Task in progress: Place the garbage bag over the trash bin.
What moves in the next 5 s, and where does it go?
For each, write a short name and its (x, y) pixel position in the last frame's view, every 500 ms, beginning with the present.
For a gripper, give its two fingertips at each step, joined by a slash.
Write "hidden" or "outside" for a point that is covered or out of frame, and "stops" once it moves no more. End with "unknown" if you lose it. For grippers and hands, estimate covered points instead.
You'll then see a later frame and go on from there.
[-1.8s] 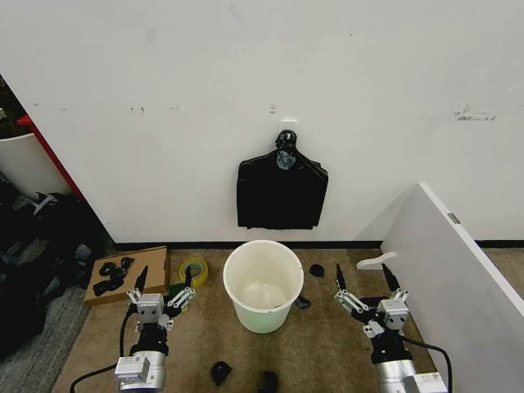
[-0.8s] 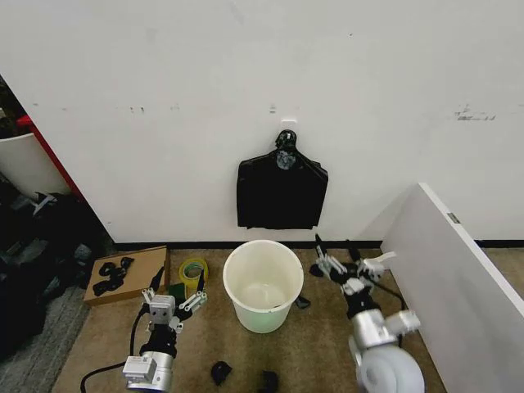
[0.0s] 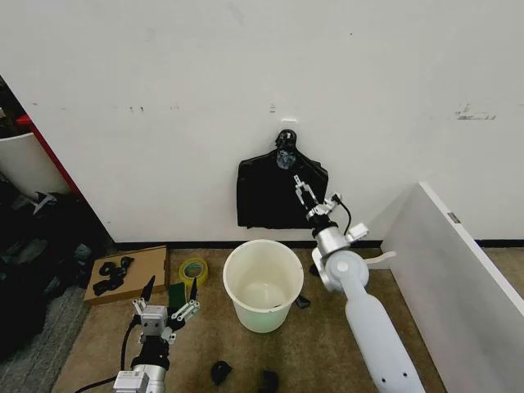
black garbage bag: (282, 188) (282, 188) (282, 188) (282, 188) (281, 190) (281, 193) (281, 197) (279, 198) (278, 199) stops
robot's left gripper: (155, 277)/(194, 278) (155, 277)/(194, 279) (153, 278)/(193, 279) (153, 278)/(193, 279) (154, 278)/(194, 279) (156, 278)/(195, 280) (156, 279)/(194, 280) (156, 280)/(195, 281) (157, 281)/(195, 282) (159, 278)/(197, 280) (169, 239)/(204, 250)
robot's right gripper: (300, 181)/(293, 168) (291, 170)/(282, 158) (286, 163)/(280, 155) (288, 158)/(287, 157) (288, 164)/(288, 164) (278, 219)/(278, 219) (261, 260)/(261, 260) (255, 290)/(255, 290) (253, 305)/(253, 305) (258, 295)/(258, 295) (282, 246)/(272, 251)

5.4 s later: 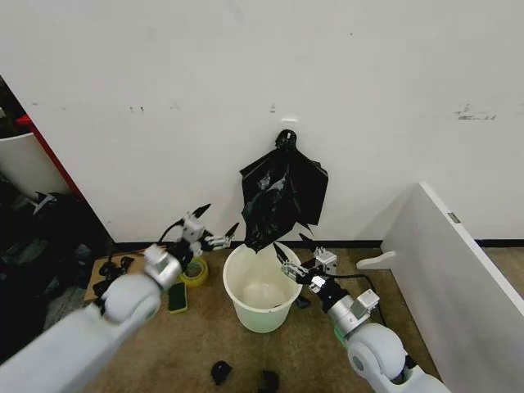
black garbage bag: (274, 197) (274, 197) (274, 197) (273, 198) (270, 199) (268, 200) (267, 201) (266, 203) (265, 205) (266, 223) (271, 244)
robot's left gripper: (211, 204)/(237, 220) (236, 205)/(256, 219) (243, 210)/(251, 216) (246, 205)/(246, 205) (239, 200)/(239, 200) (235, 202)/(235, 202) (235, 203)/(235, 203) (233, 205)/(233, 205) (230, 209)/(230, 209) (237, 245)/(237, 246) (245, 265)/(245, 265)
robot's right gripper: (299, 236)/(277, 245) (304, 235)/(277, 246) (303, 235)/(275, 245) (303, 232)/(275, 244) (290, 230)/(262, 245) (267, 215)/(241, 231) (268, 213)/(251, 223) (272, 218)/(269, 219) (274, 216)/(274, 216) (283, 222)/(283, 222) (278, 226)/(278, 226)

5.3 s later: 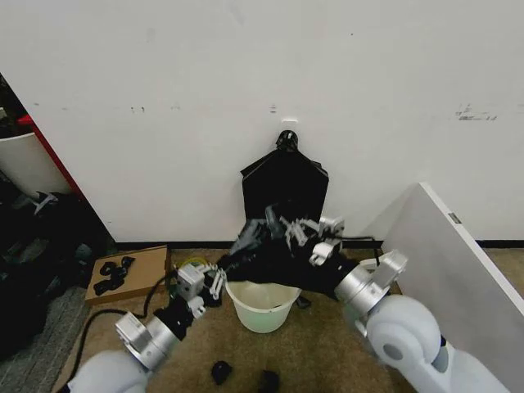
black garbage bag: (274, 256) (258, 245) (255, 252) (253, 263) (252, 275) (252, 283) (253, 289) (254, 295) (249, 294) stops
robot's left gripper: (233, 242)/(233, 242) (219, 223)/(219, 223) (211, 236)/(211, 237) (207, 256)/(207, 256) (197, 279)/(197, 279) (197, 285)/(197, 285) (202, 303)/(202, 303) (198, 315)/(198, 316) (192, 313)/(192, 313) (194, 307)/(195, 307) (188, 305)/(197, 307)
robot's right gripper: (280, 199)/(279, 199) (279, 194)/(279, 194) (282, 212)/(282, 212) (277, 244)/(277, 244) (293, 275)/(292, 275) (300, 290)/(300, 290) (304, 302)/(304, 302) (304, 304)/(304, 304) (300, 301)/(300, 301) (298, 297)/(298, 297) (303, 297)/(295, 299)

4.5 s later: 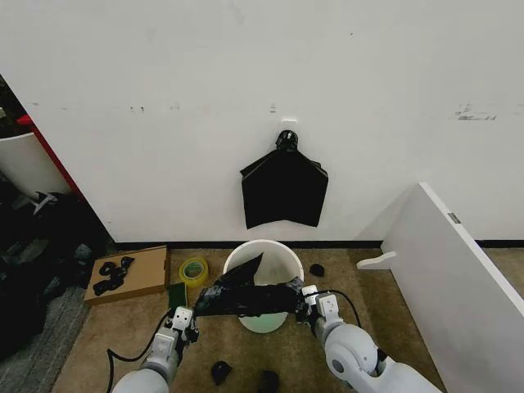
black garbage bag: (249, 293) (248, 295) (251, 298) (252, 297) (252, 297) (252, 295) (253, 294) (254, 294) (257, 293) stops
white plastic trash bin: (263, 285) (263, 285) (263, 285) (263, 285) (263, 285) (263, 285) (264, 285) (266, 285) (271, 286) (275, 286) (277, 287)
robot's left gripper: (194, 307)/(195, 307) (188, 305)/(197, 307) (180, 300)/(205, 307) (178, 302)/(211, 312) (165, 300)/(199, 307) (160, 296)/(193, 303) (165, 298)/(198, 305) (166, 296)/(198, 303) (167, 295)/(199, 301) (167, 292)/(199, 297) (168, 283)/(201, 287)
robot's right gripper: (298, 297)/(298, 297) (303, 297)/(295, 299) (318, 299)/(295, 307) (331, 298)/(301, 307) (332, 282)/(301, 290) (324, 247)/(298, 254) (304, 241)/(284, 251) (296, 250)/(283, 256) (288, 254)/(286, 255) (295, 248)/(295, 248) (311, 266)/(311, 266)

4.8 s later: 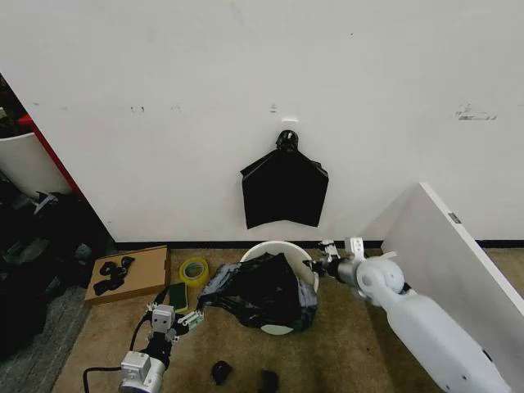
black garbage bag: (262, 292) (258, 289) (255, 286) (251, 283) stops
robot's left gripper: (169, 287)/(202, 292) (172, 279)/(204, 283) (171, 258)/(202, 261) (167, 256)/(197, 260) (166, 252)/(196, 256) (166, 257)/(196, 260) (167, 258)/(198, 261) (173, 262)/(202, 267) stops
robot's right gripper: (305, 259)/(304, 259) (316, 265)/(316, 265) (312, 278)/(312, 277) (308, 277)/(307, 277) (303, 282)/(302, 281) (309, 284)/(298, 280) (331, 264)/(305, 268) (293, 257)/(272, 269) (279, 255)/(259, 269) (282, 250)/(264, 261) (273, 258)/(266, 262)

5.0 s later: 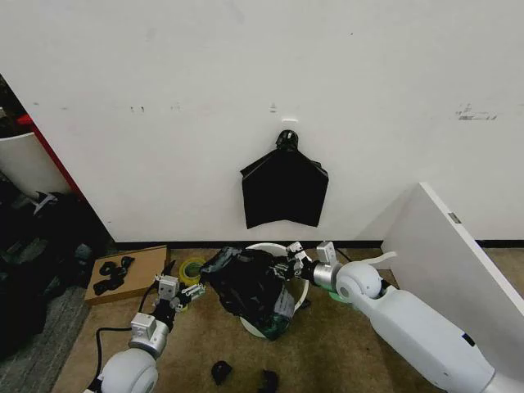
black garbage bag: (249, 287) (252, 287) (259, 292) stops
robot's left gripper: (175, 261)/(205, 267) (176, 260)/(205, 267) (187, 256)/(215, 272) (185, 254)/(212, 271) (212, 256)/(241, 268) (218, 287)/(248, 289) (228, 306)/(257, 300) (233, 301)/(261, 293) (228, 297)/(256, 290) (228, 297)/(256, 290) (233, 294)/(259, 287)
robot's right gripper: (273, 258)/(266, 262) (271, 260)/(271, 260) (287, 258)/(287, 258) (288, 257)/(288, 257) (284, 256)/(283, 256) (283, 260)/(283, 260) (283, 264)/(283, 264) stops

